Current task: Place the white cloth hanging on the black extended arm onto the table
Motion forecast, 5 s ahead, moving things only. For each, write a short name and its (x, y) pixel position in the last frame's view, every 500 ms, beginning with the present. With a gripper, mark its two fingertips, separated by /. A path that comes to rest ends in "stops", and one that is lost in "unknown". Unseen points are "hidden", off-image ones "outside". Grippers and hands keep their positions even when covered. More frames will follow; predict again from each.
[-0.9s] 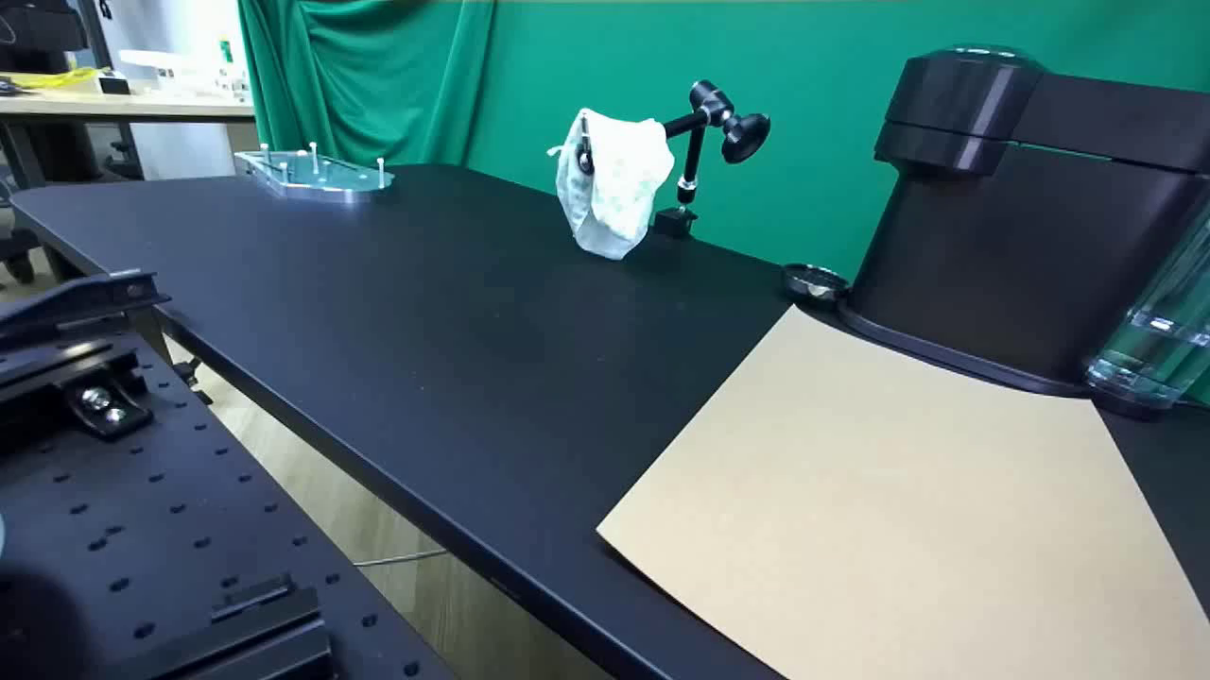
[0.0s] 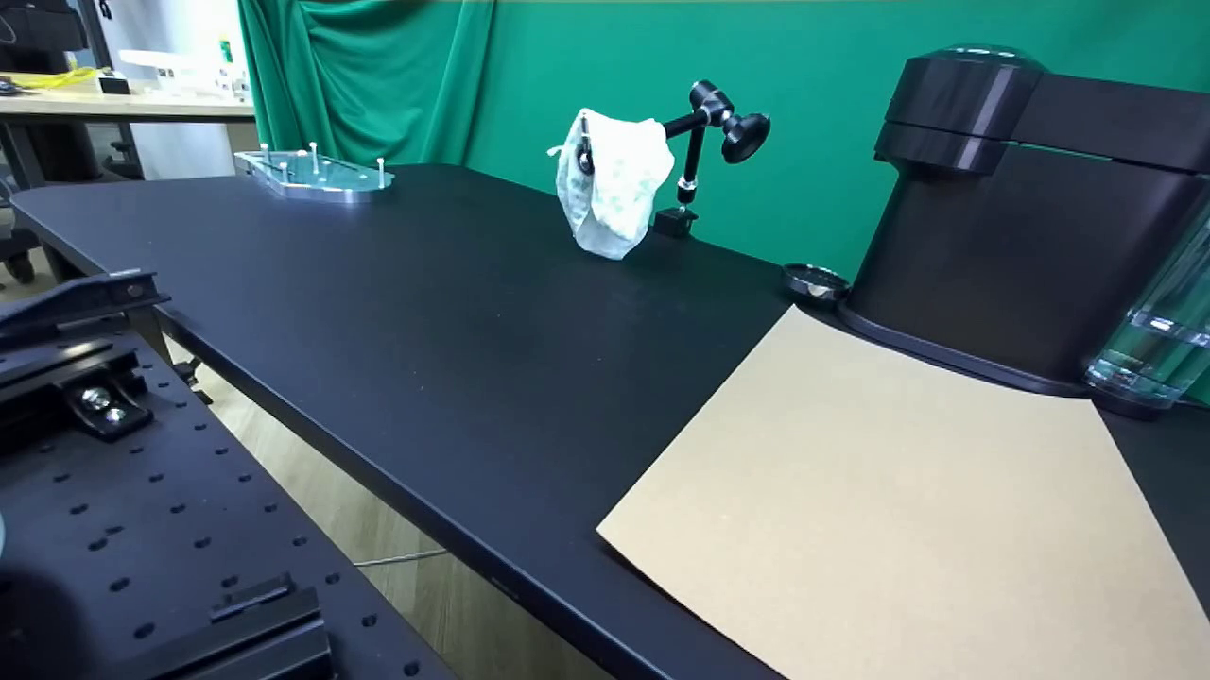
white patterned cloth: (613, 181) (613, 181) (613, 181) (613, 181) (613, 181) (613, 181) (613, 181) (613, 181) (615, 180) (626, 173) (656, 157)
gripper: outside outside (605, 16)/outside (630, 43)/(541, 25) (643, 65)/(561, 51) (672, 83)/(601, 74) (663, 118)/(604, 105) (638, 145)/(608, 136) (629, 139)/(627, 139) (633, 116)/(633, 116) (675, 55)/(675, 55)

